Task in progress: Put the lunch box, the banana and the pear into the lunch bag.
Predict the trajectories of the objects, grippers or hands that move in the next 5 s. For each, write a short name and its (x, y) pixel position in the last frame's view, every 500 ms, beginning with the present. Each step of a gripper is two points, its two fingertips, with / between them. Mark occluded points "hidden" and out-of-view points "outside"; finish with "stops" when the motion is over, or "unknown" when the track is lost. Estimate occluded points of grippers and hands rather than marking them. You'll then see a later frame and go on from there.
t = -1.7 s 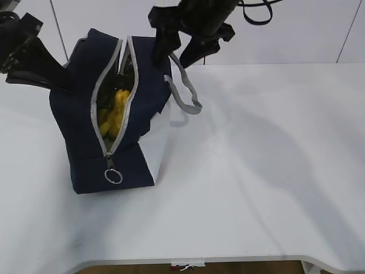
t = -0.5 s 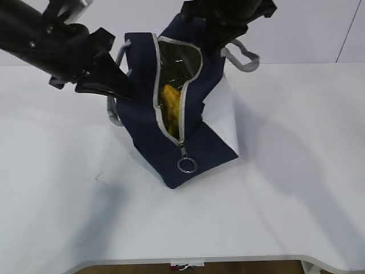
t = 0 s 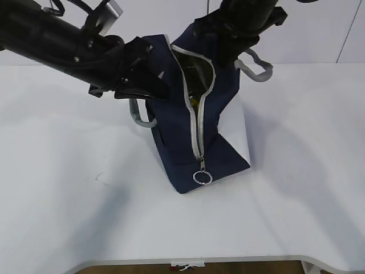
navy and white lunch bag: (195, 107) (200, 109) (205, 110) (210, 110) stops
robot's left gripper: (168, 95)/(168, 95) (171, 96)/(177, 92) (155, 81)/(168, 74) (143, 115)/(153, 111) (87, 132)/(102, 131) (79, 127)/(94, 128) (78, 127)/(94, 128) (78, 128)/(94, 128) (76, 128)/(91, 129) stops
robot's right gripper: (220, 62)/(220, 62) (211, 67)/(222, 65) (208, 45)/(231, 41) outside (271, 9)/(300, 9) (320, 89)/(346, 75) (306, 106)/(330, 88) (270, 136)/(291, 118) (264, 170)/(287, 149) (222, 186)/(242, 165) (229, 189)/(249, 175)

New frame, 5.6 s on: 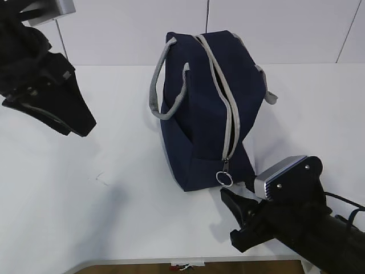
navy and white lunch bag: (210, 110) (210, 110) (210, 110) (210, 110) (210, 110) (210, 110) (210, 110) (205, 109) (196, 107) (189, 108) (186, 108)
robot's left gripper: (73, 128)/(89, 130) (73, 128)/(88, 130) (73, 128)/(88, 130) (73, 128)/(88, 130) (73, 128)/(88, 130) (73, 129)/(88, 130) (73, 129)/(88, 130) (74, 132)/(89, 134) (69, 149)/(84, 151) (107, 120)/(122, 123) (128, 97)/(148, 102)
robot's right gripper: (225, 196)/(246, 183) (222, 195)/(242, 183) (216, 189)/(236, 177) (221, 185)/(231, 179) (229, 188)/(230, 188) (232, 178)/(233, 178) (236, 161)/(237, 161) (221, 119)/(222, 119) (203, 62)/(204, 61) (186, 41)/(187, 41) (183, 36)/(184, 36)

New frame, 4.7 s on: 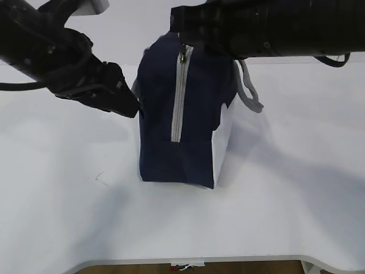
navy and white lunch bag: (186, 108) (185, 109) (182, 115) (175, 122) (169, 128) (164, 134) (160, 139) (159, 142) stops
robot's left gripper: (115, 105)/(135, 111) (140, 98)/(158, 103) (148, 117)/(148, 117) (128, 125)/(129, 125) (124, 134)/(124, 134) (115, 143)/(115, 143) (110, 141)/(110, 141) (109, 107)/(121, 114) (123, 54)/(139, 51) (142, 64)/(161, 59) (157, 67)/(160, 66)
robot's right gripper: (184, 35)/(185, 35) (182, 36)/(183, 36) (182, 39)/(183, 39) (188, 27)/(189, 28) (203, 25)/(204, 25) (203, 35)/(203, 35) (202, 50)/(203, 50) (196, 40)/(196, 40) stops

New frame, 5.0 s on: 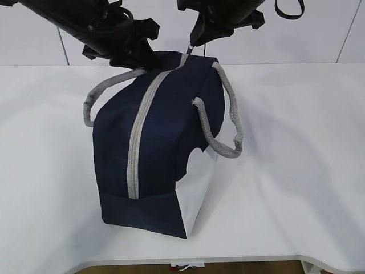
navy and white lunch bag: (158, 142) (159, 142) (158, 145) (157, 147) (156, 148) (155, 149) (154, 148) (152, 146) (149, 143) stops
robot's left gripper: (158, 68)/(160, 67) (161, 63)/(162, 63) (157, 69)/(158, 69) (157, 69)/(157, 70) (156, 68)/(157, 68) (156, 68)/(156, 68) (155, 66)/(156, 66) (145, 61)/(159, 63) (115, 21)/(130, 22) outside outside
robot's right gripper: (196, 41)/(196, 41) (202, 43)/(203, 43) (201, 67)/(202, 67) (204, 79)/(204, 80) (205, 86)/(205, 86) (205, 88)/(212, 89) (212, 59)/(230, 59) (227, 27)/(247, 26) (257, 15)/(280, 16) (327, 8)/(354, 11) outside

